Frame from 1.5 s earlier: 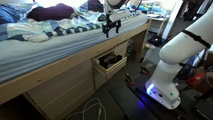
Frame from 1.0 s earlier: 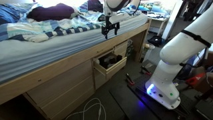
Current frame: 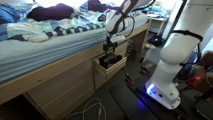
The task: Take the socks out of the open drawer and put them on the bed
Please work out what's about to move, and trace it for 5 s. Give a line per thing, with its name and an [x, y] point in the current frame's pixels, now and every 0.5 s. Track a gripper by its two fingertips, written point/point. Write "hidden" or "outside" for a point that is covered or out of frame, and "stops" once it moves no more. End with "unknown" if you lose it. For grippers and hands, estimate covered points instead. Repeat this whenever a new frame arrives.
gripper: [113, 51]/[107, 54] [116, 56]/[109, 59] [116, 55]/[109, 58] [116, 54]/[110, 57] [113, 57]/[107, 59] [113, 60]/[107, 62] [113, 63]/[107, 64] [113, 65]/[106, 66] [114, 65]/[107, 66] [114, 66]/[108, 67] [114, 67]/[109, 68]

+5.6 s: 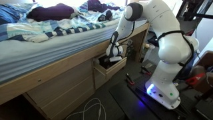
grey rolled socks: [112, 61] [111, 61] [111, 61] [112, 62] [115, 60] [116, 54] [118, 48] [117, 42] [116, 37] [116, 33] [116, 31]
gripper: [112, 67]/[111, 67] [112, 65]/[111, 65] [113, 64]/[112, 64] [114, 63]/[113, 63] [117, 60]/[116, 60] [119, 55]/[119, 55] [119, 48]/[118, 48] [119, 41]/[119, 42] [117, 36]/[117, 36] [119, 30]/[118, 30] [118, 30]/[118, 31]

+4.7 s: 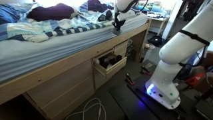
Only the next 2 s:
grey rolled socks: [116, 32] [116, 30] [111, 13] [104, 7] [99, 11]
gripper: [119, 30]/[118, 30] [118, 29]/[117, 29] [114, 12]/[113, 12] [106, 5]/[105, 5] [102, 13]/[100, 13]

